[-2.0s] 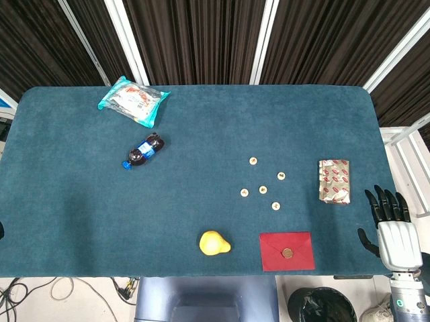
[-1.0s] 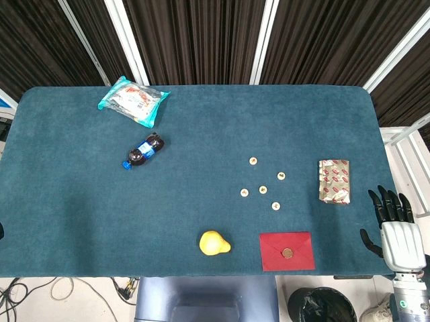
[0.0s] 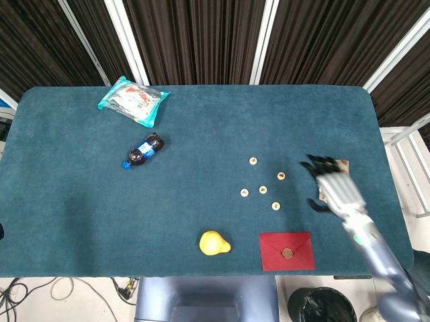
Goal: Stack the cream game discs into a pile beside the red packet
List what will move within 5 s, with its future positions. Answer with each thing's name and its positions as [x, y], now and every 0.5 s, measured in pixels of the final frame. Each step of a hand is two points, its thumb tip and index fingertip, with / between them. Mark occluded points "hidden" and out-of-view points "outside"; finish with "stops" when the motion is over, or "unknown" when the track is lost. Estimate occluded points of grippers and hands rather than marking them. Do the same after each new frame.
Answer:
cream game disc: [253, 161] [253, 161] [253, 161] [253, 161] [253, 162] [253, 162] [254, 163] [258, 164] [271, 174] [283, 175] [286, 176]
right robot hand: [309, 199]/[300, 163] [259, 172]/[253, 143] [251, 167]/[248, 148] [255, 169]/[253, 154] [253, 167]/[253, 158] [253, 167]/[253, 158] [254, 167]/[254, 158] [259, 168]/[258, 159] [272, 179]/[270, 169] [283, 180]/[282, 171] [286, 181]/[285, 172]

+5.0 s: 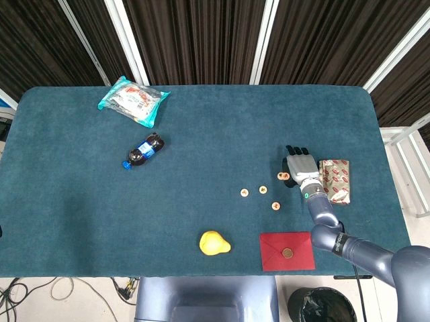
cream game disc: [263, 190] [263, 190] [263, 190] [263, 190] [263, 190] [263, 190] [263, 189] [263, 189] [264, 184] [274, 176] [280, 174]
right robot hand: [286, 181]/[285, 172] [283, 180]/[282, 171] [282, 180]/[282, 170] [278, 180]/[277, 170] [268, 183]/[265, 171] [264, 194]/[261, 185] [265, 194]/[262, 185] [264, 194]/[262, 185] [265, 189]/[263, 180] [275, 181]/[274, 172] [281, 179]/[280, 170]

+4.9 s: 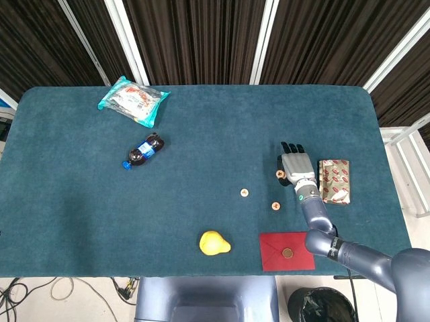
right robot hand: [280, 178]/[280, 170] [282, 180]/[282, 170] [284, 179]/[284, 170] [284, 179]/[284, 170] [285, 179]/[284, 170] [276, 178]/[274, 165] [260, 192]/[255, 178] [250, 196]/[245, 182] [246, 197]/[243, 185] [246, 198]/[243, 188] [251, 192]/[248, 182]

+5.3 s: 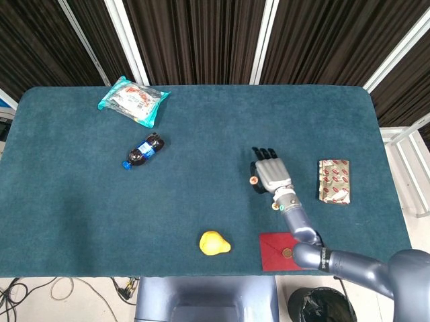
cream game disc: [253, 180] [277, 172] [283, 173] stops
right robot hand: [255, 185]/[253, 176] [277, 176]/[277, 167] [283, 179]/[283, 169] [285, 179]/[285, 170] [285, 178]/[286, 169] [284, 177]/[284, 166] [282, 184]/[279, 169] [284, 203]/[277, 186] [283, 211]/[275, 194] [280, 211]/[272, 195] [278, 211]/[273, 199]

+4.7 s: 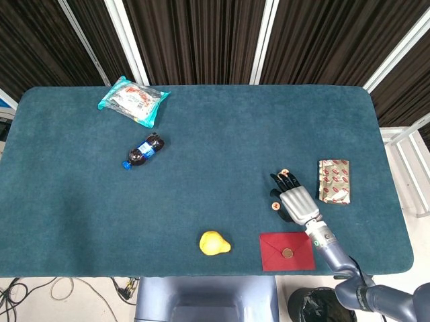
cream game disc: [275, 206] [275, 206] [276, 207] [276, 206] [277, 192] [279, 177] [282, 174] [285, 173] stops
right robot hand: [279, 211]/[271, 195] [278, 211]/[274, 200] [278, 211]/[275, 201] [278, 210]/[275, 201] [279, 197]/[276, 187] [280, 182]/[279, 172] [283, 179]/[281, 169] [285, 177]/[284, 168] stops

